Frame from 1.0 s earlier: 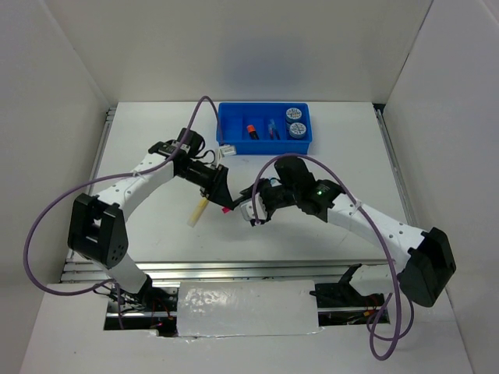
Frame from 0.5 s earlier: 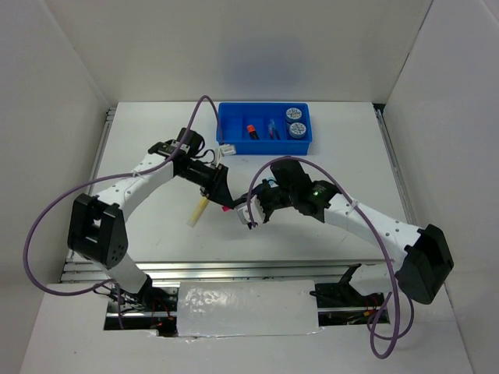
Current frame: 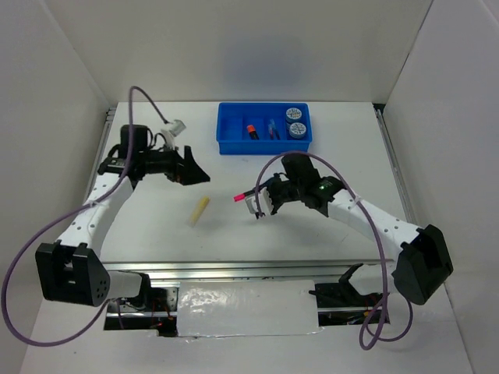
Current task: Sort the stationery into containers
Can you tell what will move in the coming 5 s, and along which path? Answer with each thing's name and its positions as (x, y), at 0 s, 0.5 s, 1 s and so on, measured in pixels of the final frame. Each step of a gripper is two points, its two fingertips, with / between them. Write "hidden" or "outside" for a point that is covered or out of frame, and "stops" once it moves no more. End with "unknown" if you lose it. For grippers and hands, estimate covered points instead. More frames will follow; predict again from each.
black highlighter with pink cap: (246, 194) (253, 115) (256, 105) hidden (255, 129) stops
yellow highlighter: (199, 211) (199, 211) (199, 211) (199, 211) (199, 211) hidden (201, 201) (225, 96) (235, 117) (234, 122) (235, 131)
robot's left gripper: (197, 172)/(210, 178) (162, 177)/(182, 174) (157, 180)/(178, 178) (167, 187)/(188, 191) (179, 205)/(196, 211) (189, 214)/(200, 217) (196, 209)/(202, 212) (220, 99)/(227, 101) (232, 121)/(238, 122) (228, 121)/(238, 123) (225, 117)/(239, 120)
robot's right gripper: (255, 193)/(254, 190) (250, 112)/(252, 111) (252, 119)/(255, 119) (249, 123)/(261, 126) (255, 109)/(269, 113) (319, 100)/(328, 106) (325, 116)/(332, 120) (325, 131)/(331, 134) (325, 138)/(330, 140) stops

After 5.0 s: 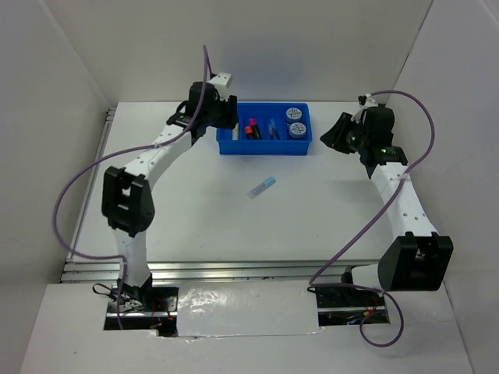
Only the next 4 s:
light blue highlighter: (261, 188) (261, 188) (261, 188) (262, 188) (258, 165) (232, 94) (231, 121) (227, 128) (226, 130)
robot's left gripper: (225, 116)/(240, 120) (247, 189)/(260, 198) (254, 184)/(269, 195) (259, 190)/(265, 195) (255, 158)/(261, 161) (229, 99)/(236, 100) (229, 122)/(236, 122) (220, 119)/(241, 120) (180, 117)/(206, 120)
robot's right gripper: (321, 137)/(327, 139) (323, 140)/(332, 143) (317, 141)/(340, 146) (320, 142)/(343, 147) (328, 150)/(350, 157) (327, 151)/(349, 159) (326, 155)/(347, 163) (325, 155)/(347, 163) (336, 149)/(361, 154)

